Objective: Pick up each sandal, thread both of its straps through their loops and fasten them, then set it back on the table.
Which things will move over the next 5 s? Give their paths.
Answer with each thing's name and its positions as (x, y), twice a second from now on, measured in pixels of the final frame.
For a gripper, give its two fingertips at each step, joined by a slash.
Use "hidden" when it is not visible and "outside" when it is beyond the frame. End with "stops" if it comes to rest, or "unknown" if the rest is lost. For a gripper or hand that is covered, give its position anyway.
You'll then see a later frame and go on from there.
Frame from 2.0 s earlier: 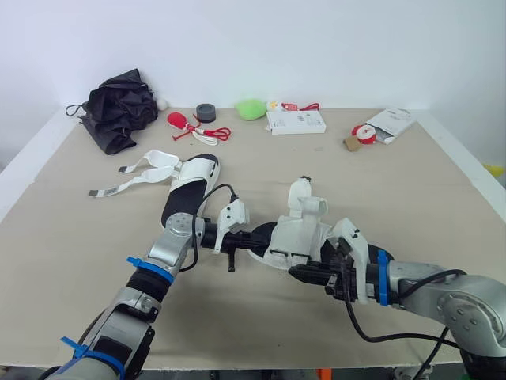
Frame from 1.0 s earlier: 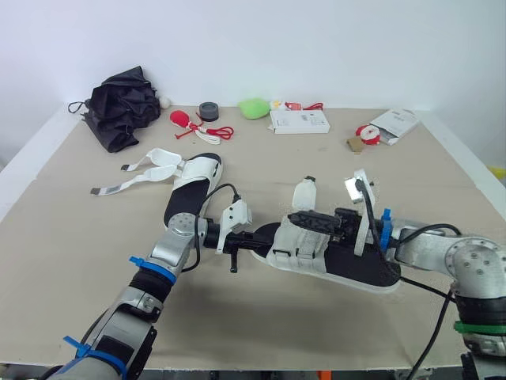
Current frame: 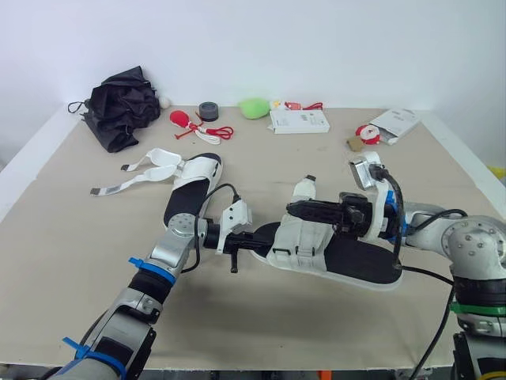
white sandal with black insole: (323, 253) (322, 245) (322, 242) (323, 242) (321, 242) (318, 241) (314, 240) (311, 240) stops
left gripper: (281, 244)/(281, 248) (282, 246)/(282, 250) (283, 247)/(283, 251) (282, 248)/(282, 252) (280, 248)/(280, 252) (277, 249)/(277, 253) (274, 248)/(274, 252) stops
right gripper: (286, 209)/(288, 207) (301, 202)/(302, 199) (309, 189)/(311, 186) (305, 180)/(306, 177) (294, 180)/(296, 177) (282, 183)/(285, 181) (269, 173)/(271, 171) (264, 166)/(266, 165) (270, 163)/(272, 164) (270, 171)/(274, 173) (257, 181)/(261, 182)

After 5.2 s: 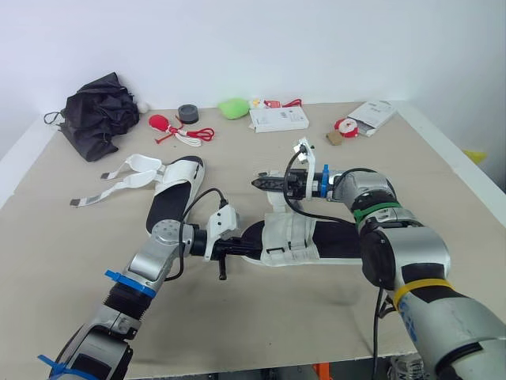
white sandal with black insole: (308, 239) (308, 239) (309, 239) (312, 241) (315, 243) (316, 245) (320, 247) stops
left gripper: (270, 249)/(270, 253) (270, 249)/(270, 253) (270, 249)/(270, 253) (272, 249)/(272, 253) (274, 248)/(274, 252) (275, 248)/(275, 252) (278, 249)/(278, 253) stops
right gripper: (251, 183)/(255, 184) (257, 166)/(260, 167) (260, 165)/(261, 167) (262, 174)/(262, 177) (259, 201)/(260, 206) (259, 211)/(265, 237) (309, 194)/(309, 236) (281, 314)/(293, 280) (270, 293)/(276, 277) (261, 273)/(263, 270) (267, 254)/(268, 251)

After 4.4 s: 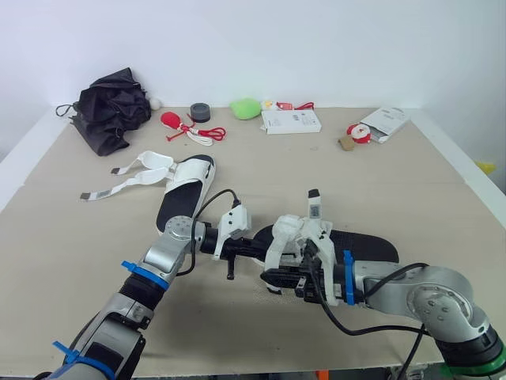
right gripper: (260, 276)/(263, 274) (266, 257)/(267, 255) (271, 239)/(272, 236) (277, 229)/(278, 226) (276, 233)/(277, 230) (275, 234)/(276, 232) (275, 234)/(276, 231) (276, 239)/(277, 236) (281, 248)/(282, 245) (281, 253)/(282, 250) (280, 253)/(281, 250)

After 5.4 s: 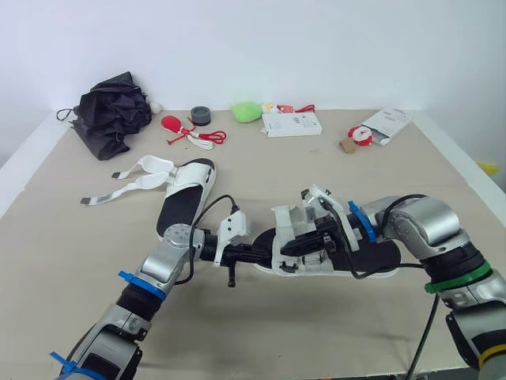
right gripper: (280, 252)/(281, 249) (280, 256)/(281, 253) (280, 262)/(281, 259) (290, 271)/(289, 251) (299, 291)/(300, 257) (296, 299)/(302, 266) (288, 293)/(298, 264) (283, 288)/(296, 263) (279, 284)/(294, 260) (271, 278)/(282, 262) (276, 273)/(281, 268)

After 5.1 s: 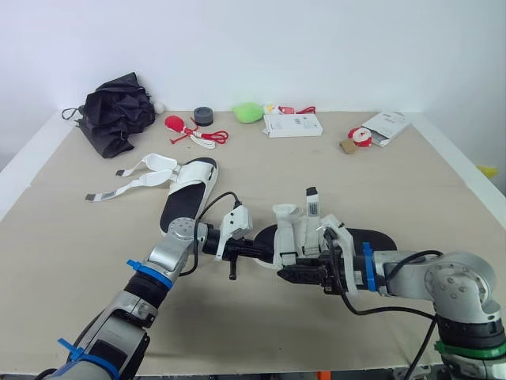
right gripper: (277, 274)/(281, 268) (280, 264)/(281, 262) (266, 239)/(268, 236) (278, 207)/(281, 206) (290, 188)/(299, 179) (275, 210)/(289, 193) (262, 229)/(273, 212) (260, 232)/(267, 219) (258, 235)/(260, 226) (260, 223)/(261, 220) (273, 206)/(275, 204)

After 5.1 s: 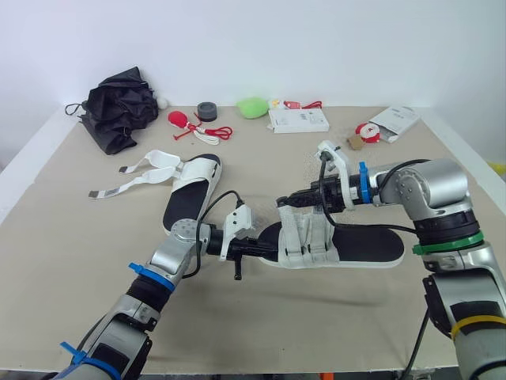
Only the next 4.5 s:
white sandal with black insole: (327, 241) (327, 241) (329, 243) (331, 245) (332, 245) (328, 245) (327, 244) (324, 234) (371, 214) (409, 197)
left gripper: (285, 249)/(285, 253) (285, 249)/(285, 253) (286, 249)/(286, 253) (288, 249)/(288, 253) (285, 237)/(285, 240) (262, 209)/(262, 212) (231, 233)/(231, 236) (225, 222)/(224, 226) (237, 208)/(236, 211) (247, 196)/(246, 199)
right gripper: (277, 203)/(278, 200) (290, 207)/(291, 203) (306, 191)/(315, 183) (322, 176)/(340, 163) (342, 210)/(357, 187) (356, 269)/(369, 238) (321, 270)/(339, 243) (309, 245)/(329, 232) (349, 211)/(364, 201) (380, 184)/(392, 176)

